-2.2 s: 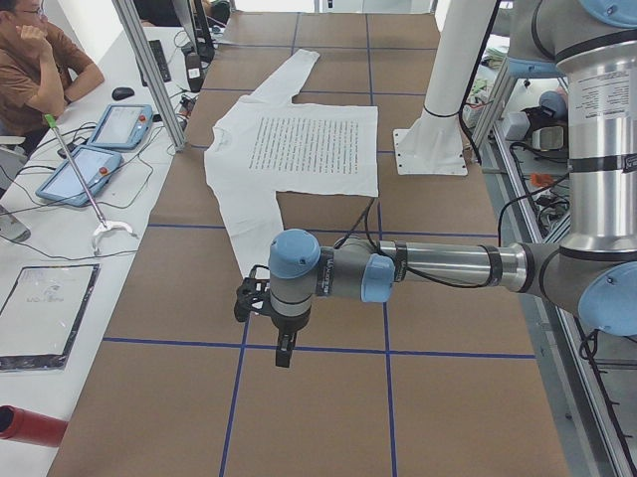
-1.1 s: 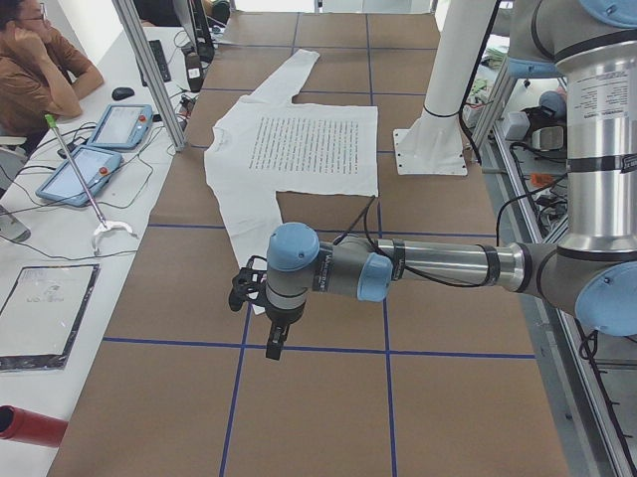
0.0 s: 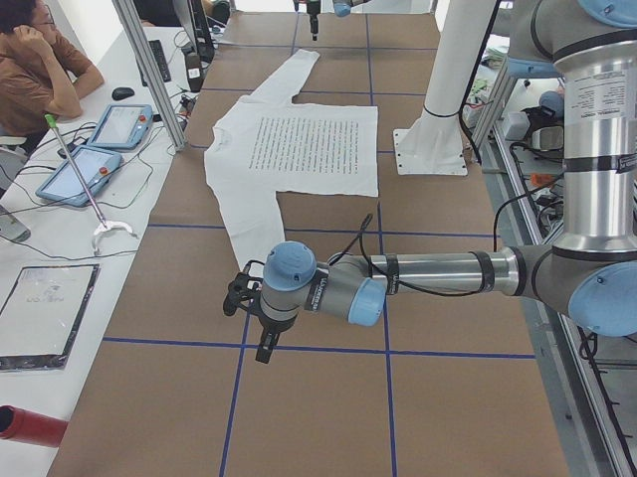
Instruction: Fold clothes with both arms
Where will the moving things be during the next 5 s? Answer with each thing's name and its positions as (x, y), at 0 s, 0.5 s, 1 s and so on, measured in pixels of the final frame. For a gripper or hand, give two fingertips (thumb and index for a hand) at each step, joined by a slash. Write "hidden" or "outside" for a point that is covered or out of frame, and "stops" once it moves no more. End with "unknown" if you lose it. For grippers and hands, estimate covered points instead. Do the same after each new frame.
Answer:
human hand: (25, 33)/(22, 25) (25, 32)/(21, 24) (32, 33)/(27, 26) (32, 32)/(27, 24) (31, 30)/(27, 22) (32, 29)/(28, 22) (34, 29)/(30, 21) (35, 29)/(31, 22) stops
robot's right gripper: (316, 42)/(314, 35) (311, 50)/(309, 42) (312, 54)/(310, 45) (312, 56)/(310, 48) (313, 58)/(311, 51) (311, 58)/(310, 54) (307, 56)/(307, 56) (297, 47)/(297, 47) (276, 44)/(276, 44) (270, 61)/(270, 61) (274, 92)/(274, 92)

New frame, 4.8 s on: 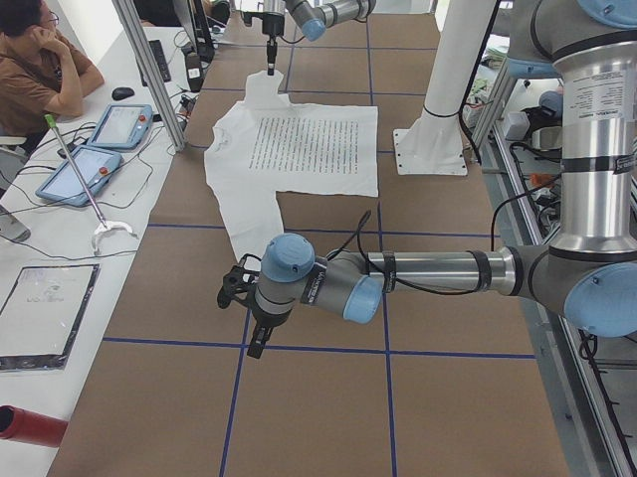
human hand: (39, 34)/(35, 27) (37, 32)/(31, 25) (37, 32)/(31, 25) (38, 32)/(33, 24) (39, 32)/(35, 24) (38, 32)/(34, 24) (37, 34)/(33, 27) (27, 36)/(23, 27) (15, 37)/(10, 26) (9, 38)/(4, 26) (9, 37)/(5, 26)
robot's left gripper: (256, 350)/(270, 316) (256, 350)/(270, 316) (254, 350)/(269, 315) (253, 348)/(267, 314) (252, 345)/(265, 311) (253, 319)/(261, 288) (268, 302)/(269, 274) (266, 313)/(266, 287) (266, 313)/(266, 290) (266, 309)/(267, 294) (267, 308)/(268, 298)
robot's right gripper: (271, 76)/(271, 76) (276, 109)/(276, 108) (283, 135)/(283, 134) (278, 149)/(278, 148) (275, 153)/(275, 146) (275, 152)/(277, 142) (271, 129)/(273, 118) (278, 92)/(279, 83) (283, 81)/(283, 72) stops

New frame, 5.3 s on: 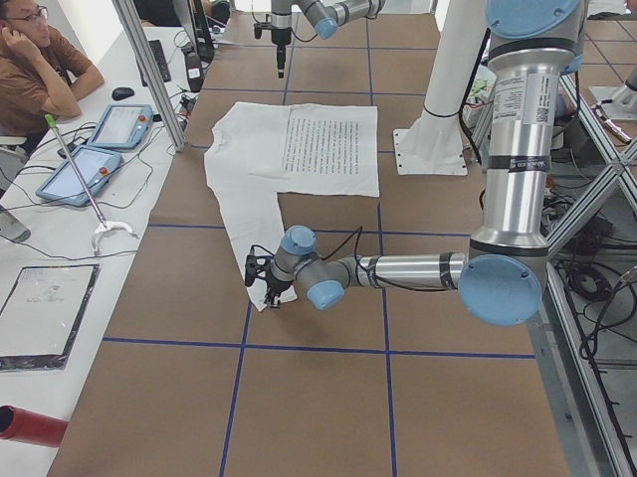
white long-sleeved shirt: (283, 169) (284, 166) (285, 161) (288, 154) (289, 151) stops
robot's left gripper: (267, 304)/(267, 297) (268, 272)/(268, 272) (256, 205)/(256, 205) (253, 125)/(253, 124) (269, 67)/(269, 67) (287, 75)/(286, 74) (296, 97)/(296, 96) (316, 104)/(314, 96) (320, 109)/(315, 89) (320, 126)/(319, 106) (321, 146)/(322, 125)
robot's right gripper: (282, 79)/(282, 70) (282, 77)/(282, 68) (289, 67)/(288, 59) (300, 54)/(298, 45) (305, 47)/(302, 38) (305, 48)/(302, 38) (304, 48)/(303, 39) (305, 49)/(303, 40) (305, 51)/(303, 42) (310, 71)/(310, 63) (332, 89)/(332, 81)

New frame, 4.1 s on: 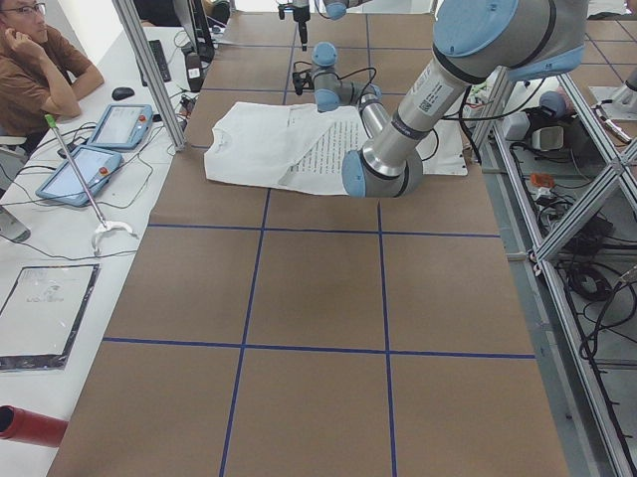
robot's left gripper: (319, 110)/(315, 90) (320, 130)/(319, 110) (321, 148)/(323, 127) (323, 153)/(325, 132) (324, 154)/(325, 133) (324, 154)/(326, 132) (324, 152)/(326, 130) (324, 152)/(326, 130) (331, 163)/(331, 142) (365, 187)/(362, 169) (377, 196)/(375, 180)
robot's right gripper: (305, 52)/(304, 44) (312, 75)/(312, 67) (337, 92)/(337, 84) (362, 109)/(362, 99) (369, 112)/(369, 103) (370, 113)/(370, 105) (372, 114)/(371, 107) (372, 110)/(372, 109) (369, 105)/(369, 105) stops

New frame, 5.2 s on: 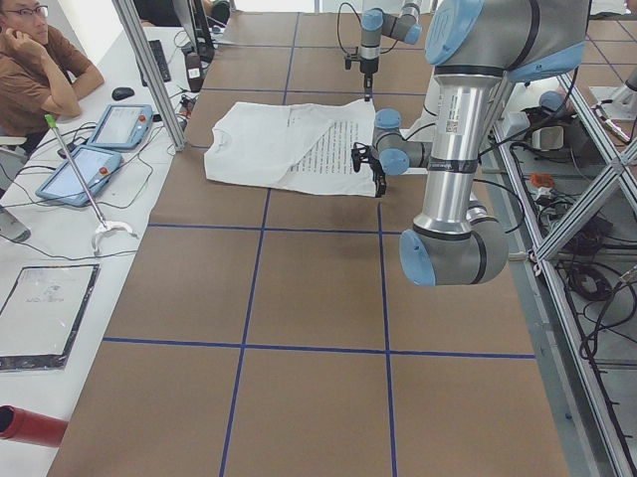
white long-sleeved shirt: (291, 147) (290, 147) (290, 146) (290, 146) (283, 145) (276, 144) (269, 143) (264, 142) (260, 140) stops
human hand: (12, 38)/(9, 28) (12, 37)/(9, 27) (12, 36)/(10, 26) (12, 35)/(10, 25) (22, 35)/(24, 26) (32, 36)/(37, 28) (37, 36)/(44, 28) (29, 35)/(33, 27) (22, 35)/(22, 25) (18, 36)/(16, 26) (14, 37)/(11, 27)
robot's left gripper: (377, 196)/(375, 181) (377, 198)/(375, 184) (377, 200)/(375, 188) (376, 191)/(376, 190) (372, 173)/(372, 172) (345, 159)/(345, 158) (311, 143)/(311, 142) (278, 148)/(278, 147) (251, 145)/(251, 145) (233, 152)/(233, 151) (223, 163)/(223, 163)
robot's right gripper: (367, 103)/(367, 102) (366, 102)/(366, 101) (365, 101)/(365, 101) (365, 101)/(365, 101) (362, 98)/(362, 98) (346, 84)/(346, 83) (323, 71)/(323, 70) (295, 61)/(296, 61) (273, 67)/(273, 67) (259, 72)/(259, 71) (245, 79)/(246, 78)

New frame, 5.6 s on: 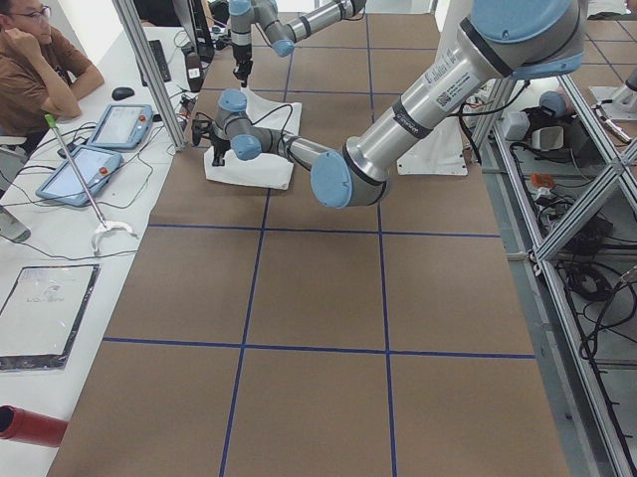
white long-sleeved shirt: (253, 142) (253, 144) (253, 146) (253, 146) (253, 146) (253, 146) (253, 146) (253, 146) (272, 138) (302, 125) (325, 114)
robot's left gripper: (216, 165)/(216, 165) (216, 165)/(216, 164) (217, 171)/(217, 153) (225, 164)/(225, 144) (226, 163)/(226, 142) (226, 163)/(226, 143) (226, 163)/(225, 143) (226, 164)/(226, 144) (228, 164)/(227, 144) (236, 163)/(236, 142) (252, 153)/(252, 132)
robot's right gripper: (245, 88)/(245, 87) (245, 91)/(248, 89) (252, 93)/(258, 84) (290, 102)/(294, 93) (303, 111)/(306, 101) (298, 109)/(301, 101) (298, 111)/(300, 103) (298, 111)/(298, 109) (300, 106)/(300, 105) (334, 91)/(334, 90) (389, 86)/(389, 86)

